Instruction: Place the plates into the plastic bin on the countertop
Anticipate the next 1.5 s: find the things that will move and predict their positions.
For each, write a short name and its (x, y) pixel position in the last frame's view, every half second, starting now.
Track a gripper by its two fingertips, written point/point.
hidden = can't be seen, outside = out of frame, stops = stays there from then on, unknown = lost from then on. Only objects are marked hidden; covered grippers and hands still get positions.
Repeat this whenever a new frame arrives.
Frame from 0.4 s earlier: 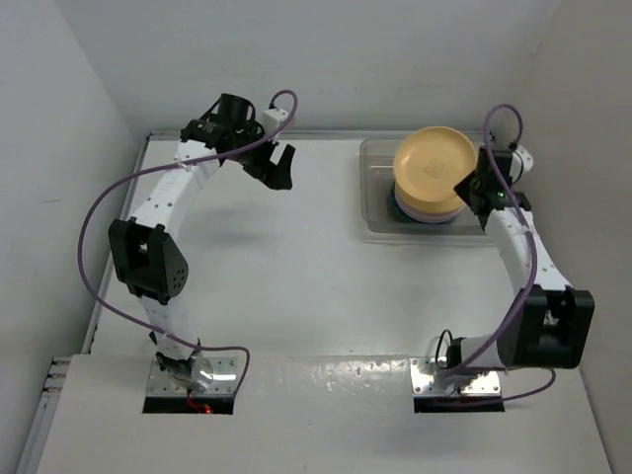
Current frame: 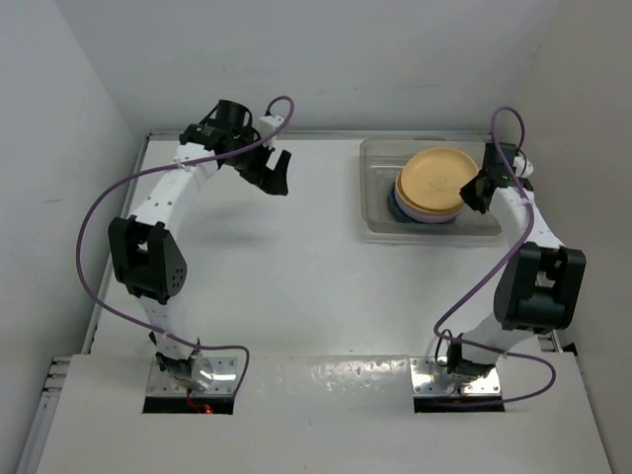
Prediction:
robot's left gripper: (266, 176)/(287, 192) (266, 178)/(287, 192) (255, 177)/(277, 193) (219, 245)/(243, 263)
robot's right gripper: (466, 198)/(468, 201) (460, 200)/(472, 212) (460, 195)/(493, 217) (431, 278)/(459, 300)

